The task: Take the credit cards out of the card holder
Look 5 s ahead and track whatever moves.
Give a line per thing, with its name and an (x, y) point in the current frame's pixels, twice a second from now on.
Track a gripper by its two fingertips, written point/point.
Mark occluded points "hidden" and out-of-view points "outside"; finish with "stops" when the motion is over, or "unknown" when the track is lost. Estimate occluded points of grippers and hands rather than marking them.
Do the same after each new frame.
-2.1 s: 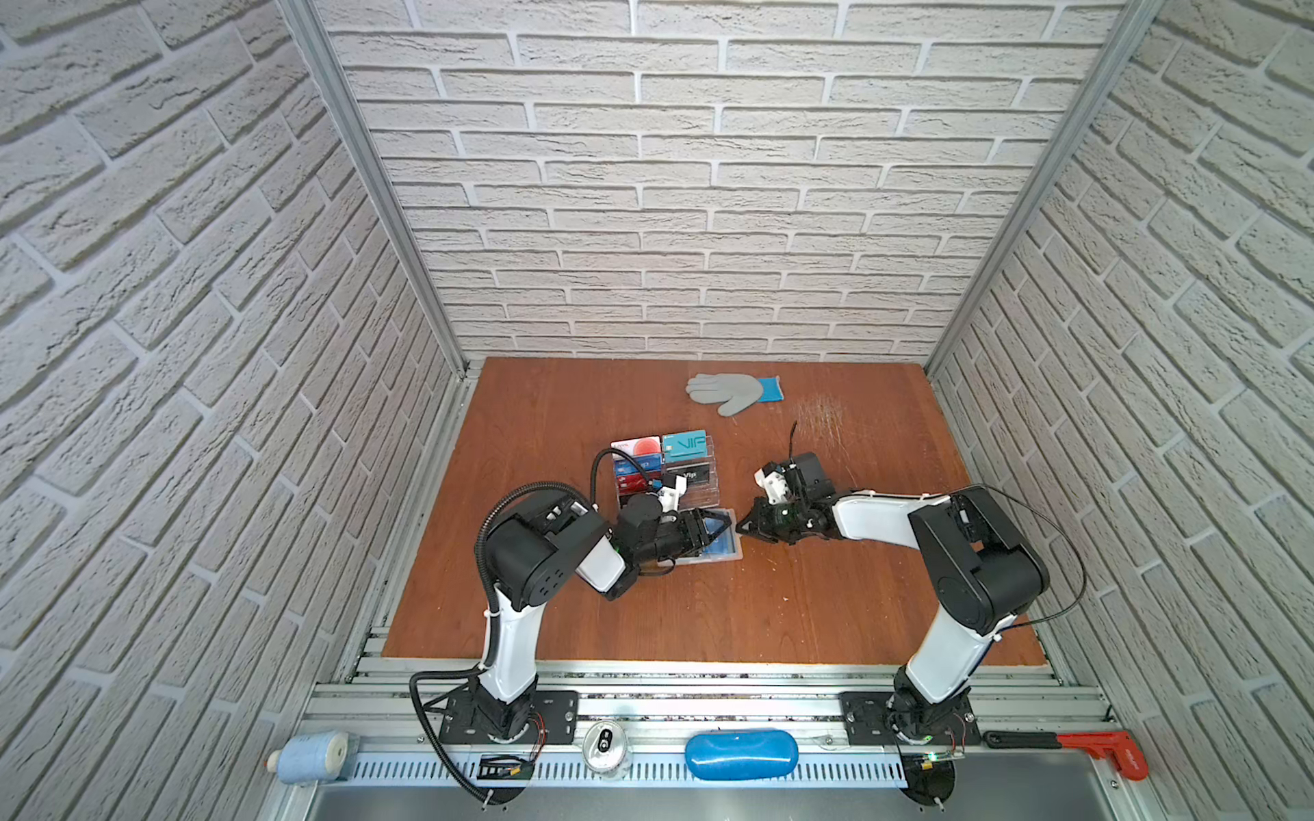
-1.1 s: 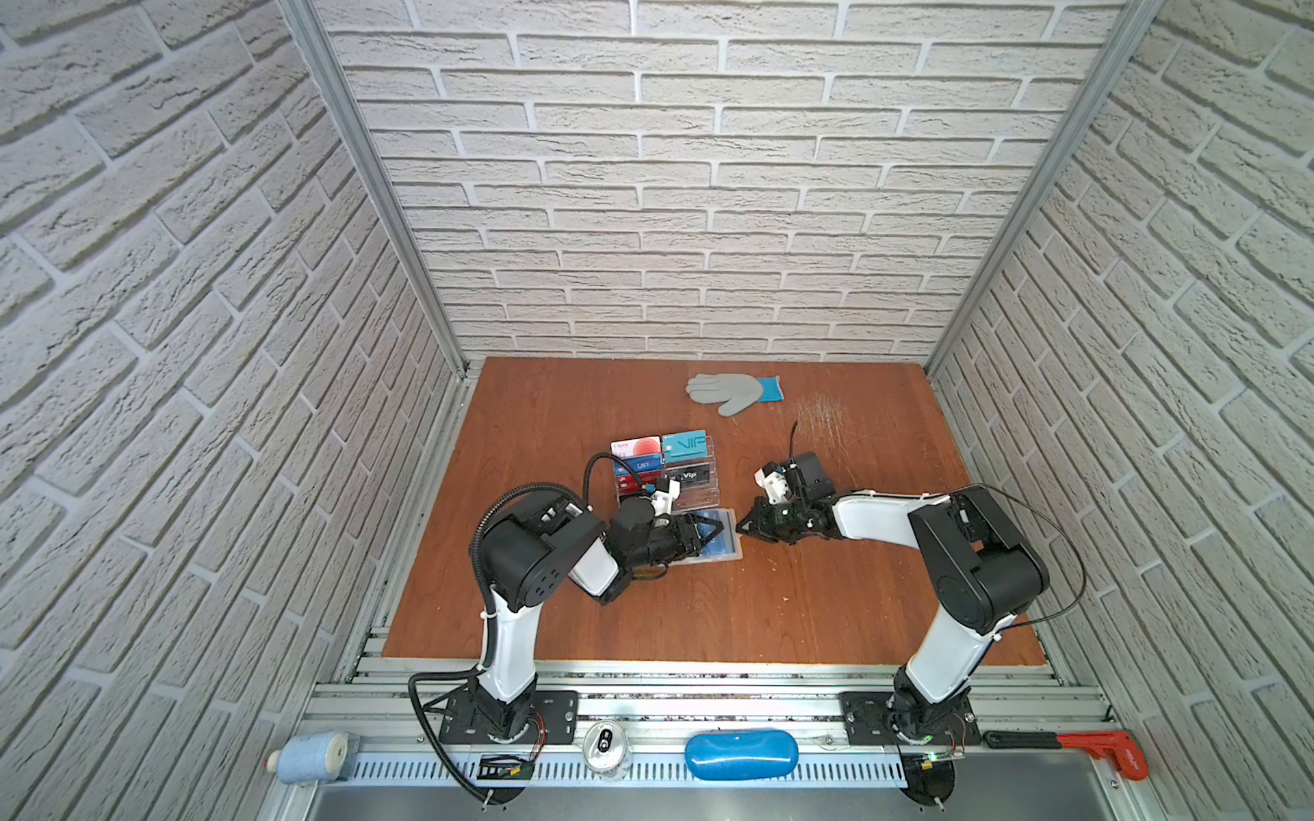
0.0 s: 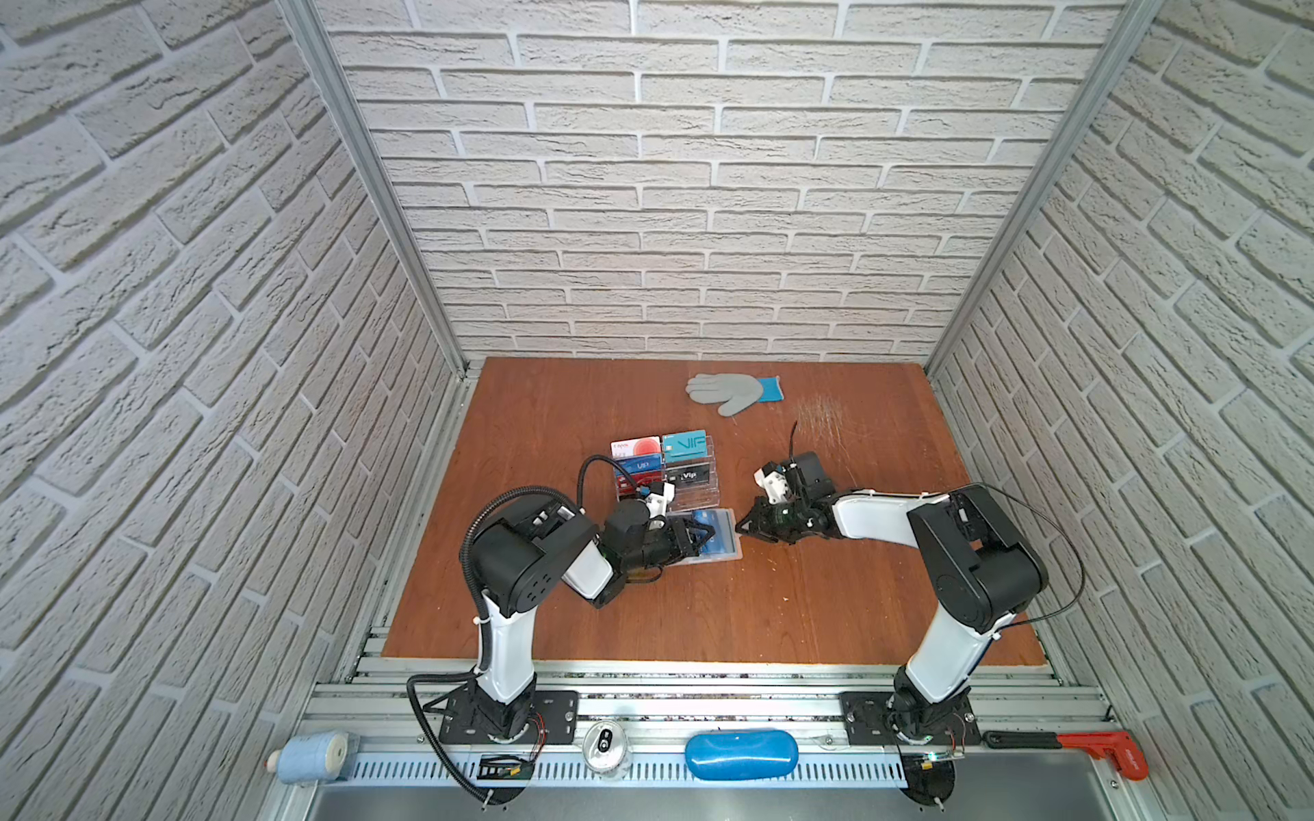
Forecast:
blue credit card: (706, 534) (706, 534) (705, 534) (701, 533) (697, 530) (687, 519) (667, 493) (648, 467) (633, 449) stops
left gripper: (712, 527)/(712, 534) (708, 530)/(708, 536) (705, 531)/(705, 537) (702, 532)/(701, 538) (697, 530)/(697, 536) (687, 518)/(688, 524) (667, 494)/(668, 501) (646, 471)/(649, 477) (631, 455)/(635, 462) stops
right gripper: (735, 525)/(737, 532) (733, 525)/(735, 532) (733, 525)/(735, 532) (733, 525)/(735, 532) (736, 525)/(738, 531) (733, 514)/(735, 521) (707, 484)/(712, 496) (682, 455)/(689, 471) (661, 436)/(669, 454) (649, 439)/(656, 455) (638, 441)/(644, 455)

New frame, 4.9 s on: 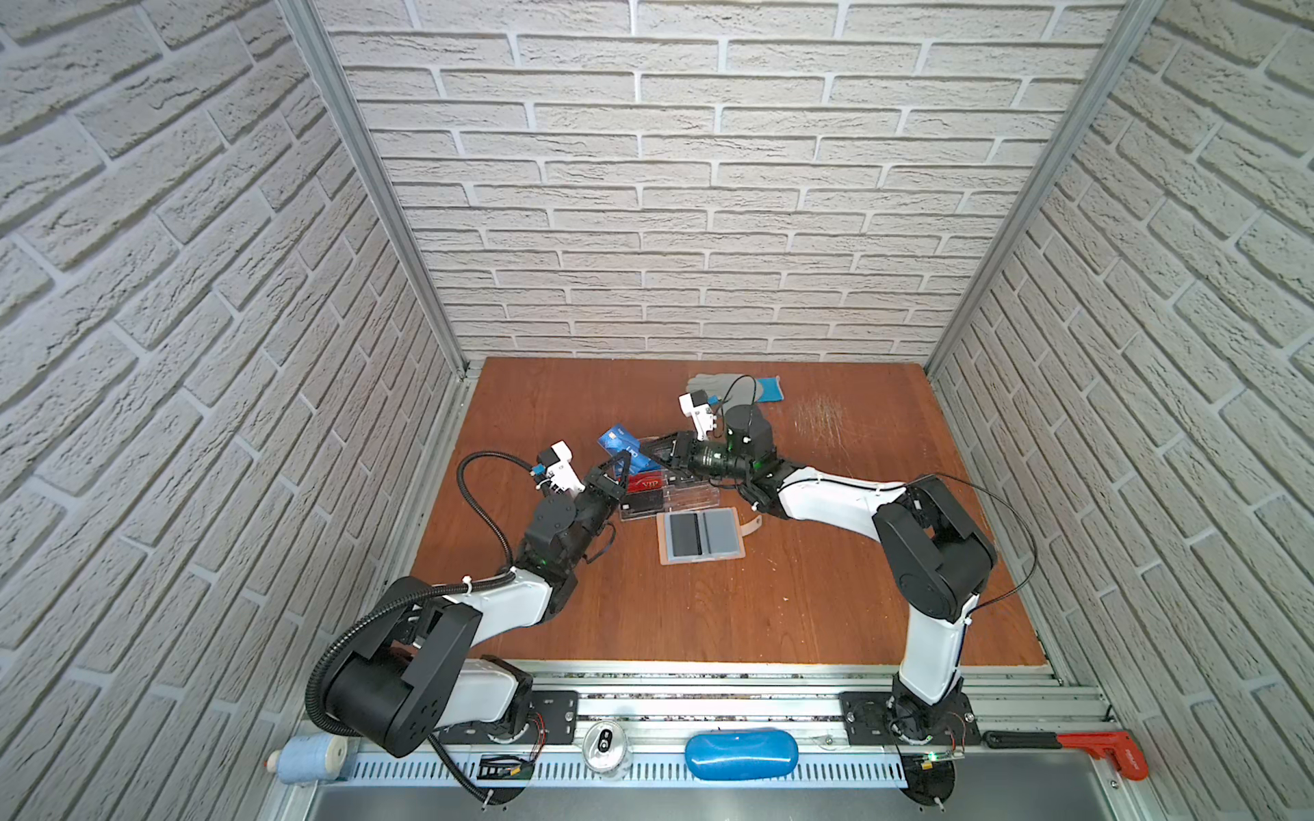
left gripper: (624, 454)/(628, 460) (621, 452)/(628, 458) (614, 448)/(623, 459) (605, 446)/(615, 464) (608, 462)/(619, 482) (611, 475)/(624, 493) (613, 483)/(629, 501) (614, 483)/(630, 503) (619, 479)/(635, 498) (624, 475)/(638, 490) (626, 474)/(638, 486)

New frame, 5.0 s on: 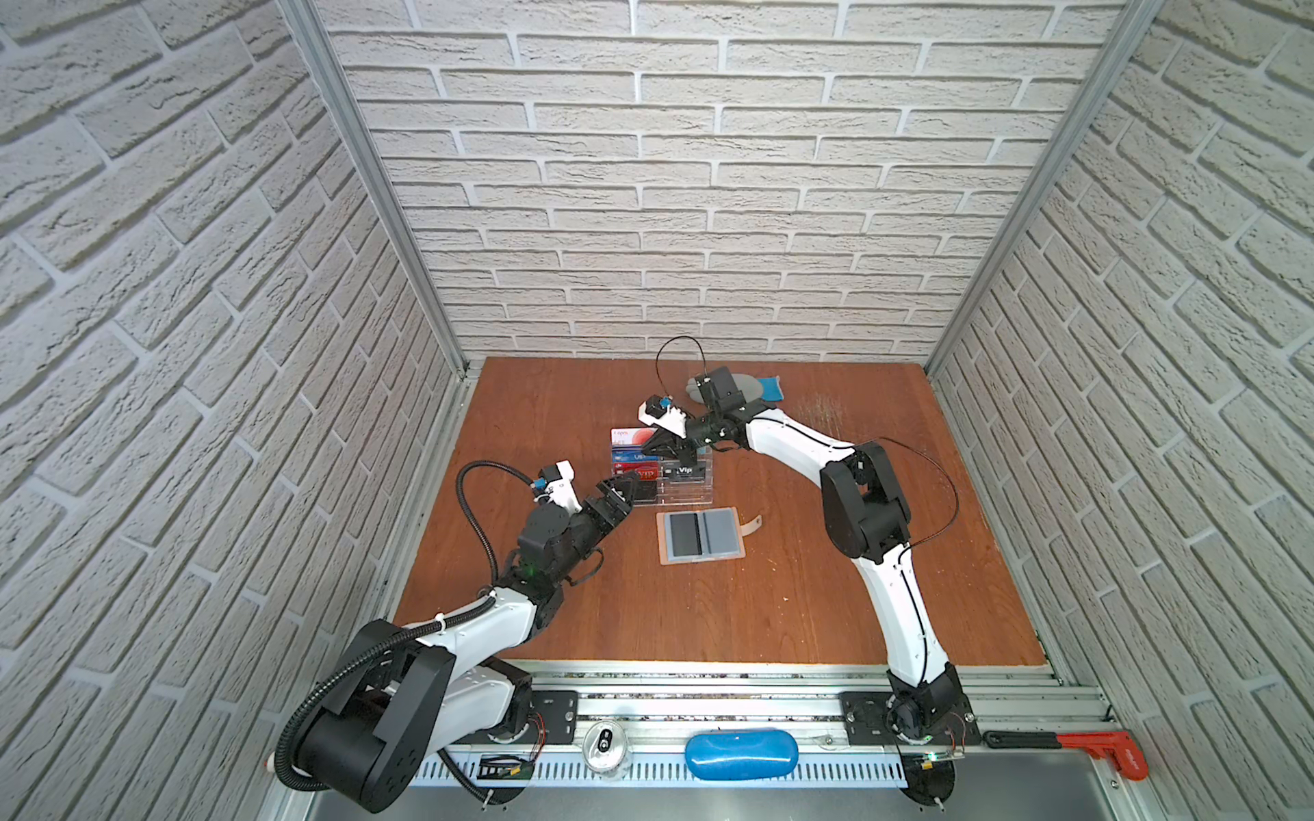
left gripper: (626, 474)/(638, 486) (624, 474)/(637, 484) (628, 474)/(638, 486) (649, 503)/(659, 511) (667, 515)/(677, 523) (677, 515)/(686, 523) (674, 512)/(684, 519) stops
right gripper: (645, 447)/(653, 454) (645, 441)/(653, 452) (655, 427)/(655, 445) (684, 402)/(708, 429) (724, 448)/(742, 474) (716, 497)/(733, 517) (702, 511)/(721, 530) (690, 516)/(710, 533) (681, 517)/(703, 534) stops

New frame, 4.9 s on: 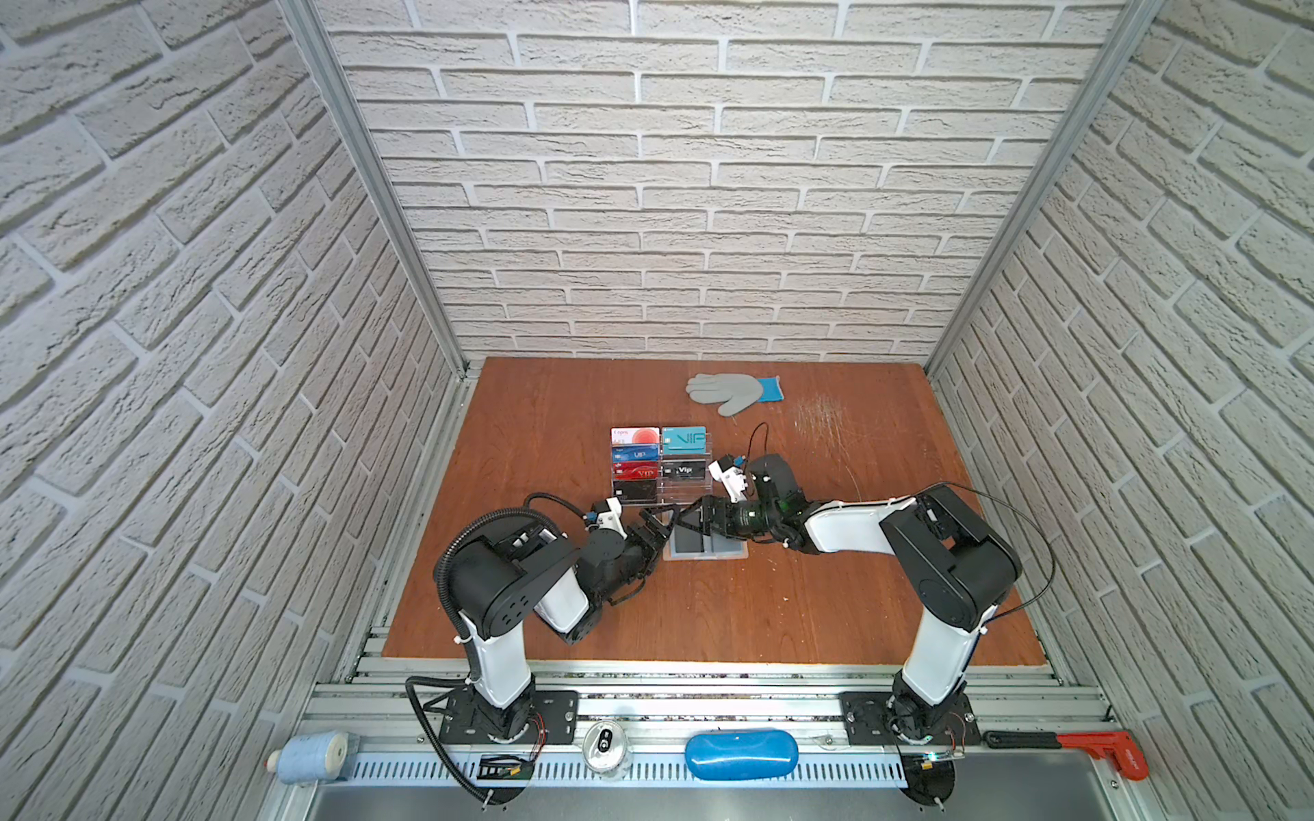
left gripper: (667, 507)/(677, 515) (668, 507)/(679, 515) (669, 507)/(680, 515) (669, 507)/(680, 515) (674, 502)/(683, 509) (683, 495)/(689, 501) (676, 483)/(682, 489) stops

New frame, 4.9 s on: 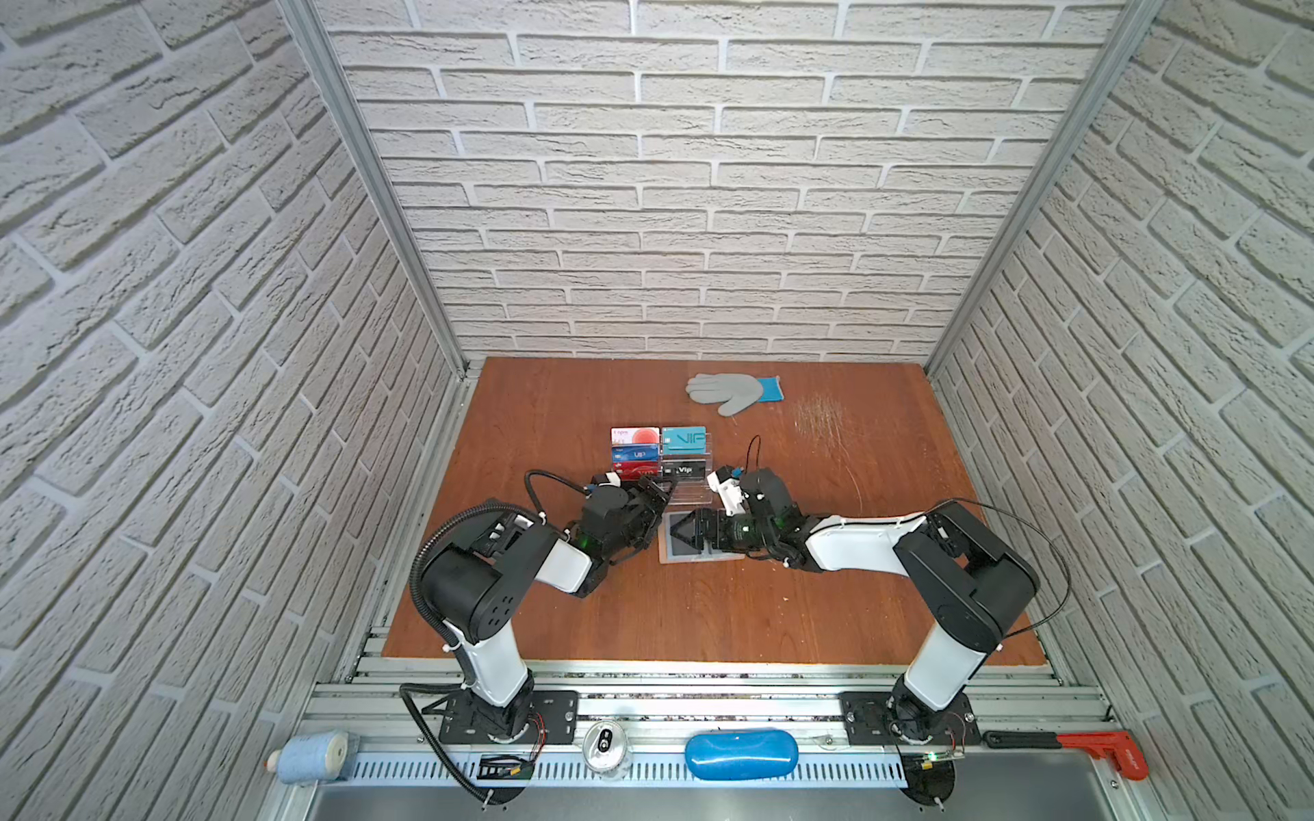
right gripper: (669, 527)/(694, 546) (666, 527)/(691, 547) (662, 527)/(688, 548) (659, 526)/(684, 545) (659, 525)/(684, 544) (664, 530)/(684, 546) (672, 532)/(686, 544) (680, 532)/(690, 542) (686, 532)/(692, 540) stops

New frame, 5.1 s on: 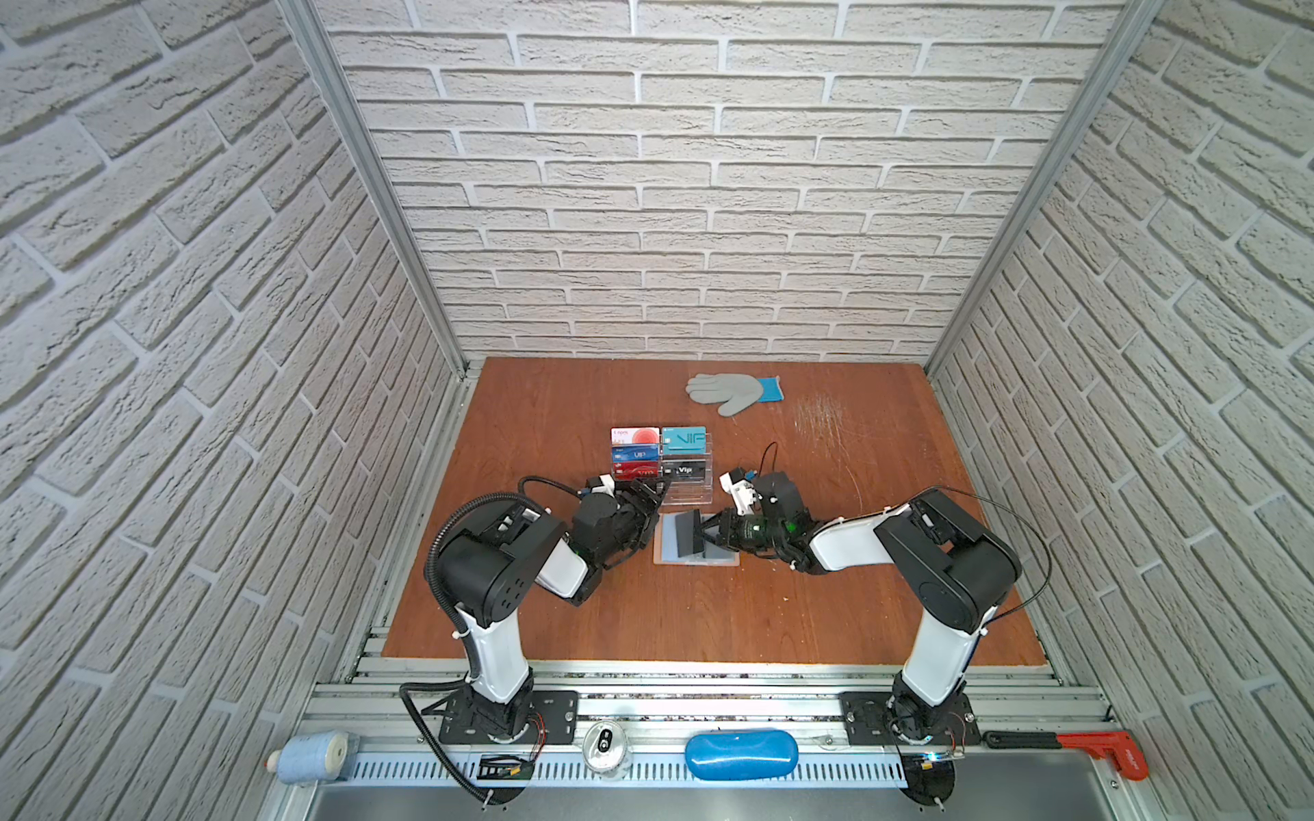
black credit card: (690, 534) (698, 532) (710, 530) (703, 508) (694, 503) (687, 505) (682, 504) (679, 502) (676, 500) (662, 495) (644, 487)
left gripper: (663, 474)/(671, 480) (663, 474)/(671, 480) (663, 478)/(671, 486) (672, 477)/(684, 488) (674, 478)/(688, 492) (672, 481)/(686, 496) (668, 485)/(681, 498) (667, 489)/(676, 498) (666, 490)/(672, 497) (653, 489)/(658, 495) (639, 482)/(643, 488)
right gripper: (698, 527)/(700, 534) (708, 525)/(710, 532) (721, 523)/(723, 530) (714, 503)/(716, 510) (707, 497)/(709, 503) (698, 496)/(701, 502) (692, 494)/(697, 503) (689, 492)/(698, 505) (688, 491)/(701, 507) (723, 467)/(740, 492) (740, 478)/(760, 510)

